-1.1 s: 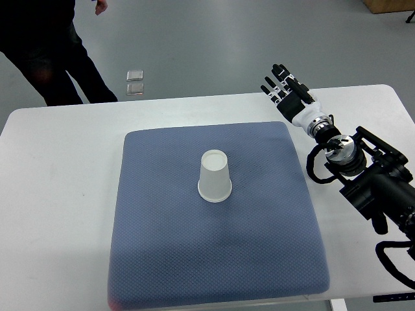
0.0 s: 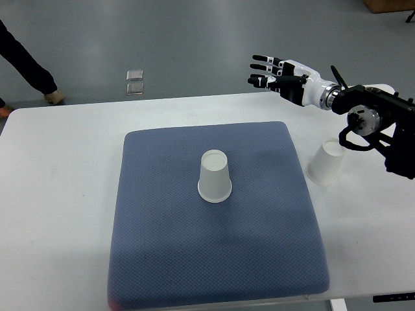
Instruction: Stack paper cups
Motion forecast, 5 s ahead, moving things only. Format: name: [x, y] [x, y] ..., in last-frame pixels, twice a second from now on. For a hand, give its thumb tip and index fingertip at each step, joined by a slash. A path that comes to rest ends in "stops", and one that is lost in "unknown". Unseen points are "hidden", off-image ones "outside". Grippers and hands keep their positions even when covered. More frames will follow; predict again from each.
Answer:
white paper cup: [326, 162] [326, 162] [326, 162] [326, 162] [326, 162] [326, 162] [326, 162] [326, 162] [326, 161] [329, 147] [338, 105]
black and white robot hand: [249, 81]/[253, 57] [289, 118]/[269, 89] [355, 110]/[314, 87] [358, 115]/[320, 90] [352, 137]/[324, 110] [349, 148]/[325, 122] [346, 157]/[324, 130] [343, 165]/[324, 139] [340, 165]/[322, 141] [343, 149]/[325, 127] [356, 106]/[332, 84]

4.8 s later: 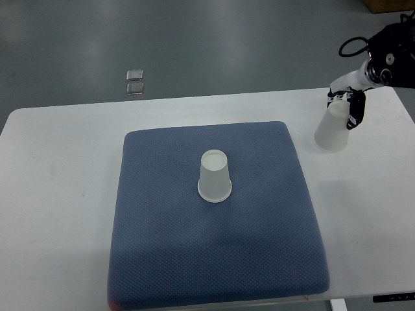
white paper cup: [334, 127] [344, 72] [265, 85] [206, 121] [210, 132] [215, 140] [218, 145] [217, 152] [215, 170] [215, 174] [215, 174]
black and white robot hand: [350, 128]/[329, 106] [366, 72]/[336, 49] [286, 82]/[253, 61] [222, 119]/[189, 95] [226, 130]/[196, 107] [231, 139]/[202, 116] [234, 145]/[206, 122] [234, 151]/[208, 128] [233, 157]/[208, 136] [203, 128]/[182, 101] [195, 67]/[189, 45]

